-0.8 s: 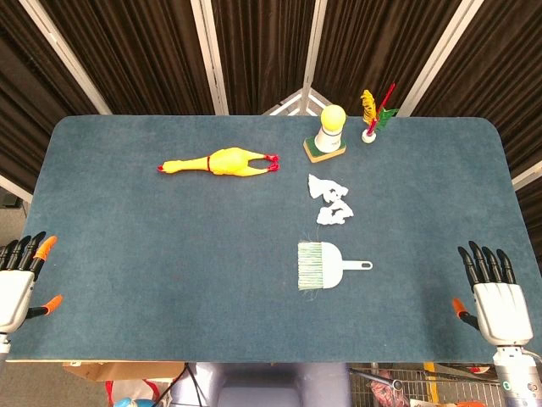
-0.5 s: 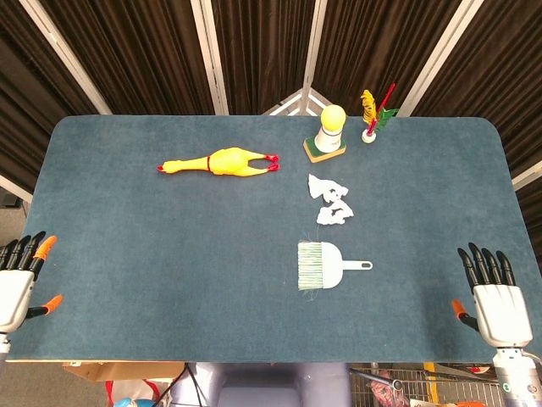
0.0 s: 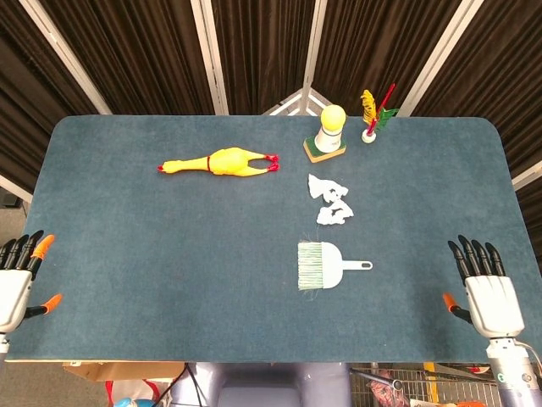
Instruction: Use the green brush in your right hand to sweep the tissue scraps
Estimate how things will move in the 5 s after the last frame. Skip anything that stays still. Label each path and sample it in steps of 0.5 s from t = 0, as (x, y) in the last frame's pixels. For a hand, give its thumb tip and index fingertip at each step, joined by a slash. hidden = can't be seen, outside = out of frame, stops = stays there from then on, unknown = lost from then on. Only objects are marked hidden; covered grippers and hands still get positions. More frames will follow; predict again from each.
green hand brush: (326, 265) (326, 265) (326, 265) (326, 265) (326, 265) (326, 265) (324, 261) (310, 239) (307, 217) (344, 196) (376, 184)
right robot hand: (445, 294)/(450, 242) (408, 283)/(405, 248) (371, 276)/(368, 252) (353, 276)/(354, 254) (355, 275)/(355, 255) (356, 273)/(357, 257) (356, 264)/(358, 251) (341, 242)/(342, 228) (336, 220)/(335, 206) (370, 197)/(370, 184) (404, 185)/(405, 170)

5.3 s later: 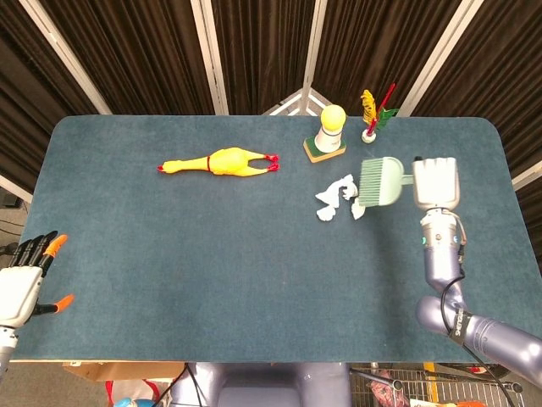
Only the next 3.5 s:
green hand brush: (386, 181) (316, 215) (327, 216) (367, 194) (394, 177) (368, 219) (346, 267) (343, 278)
right robot hand: (418, 183)/(418, 166) (343, 211)/(340, 192) (349, 211)/(347, 193) (391, 192)/(393, 172) (425, 177)/(428, 156) (403, 218)/(401, 195) (374, 265)/(373, 242) (369, 275)/(367, 250)

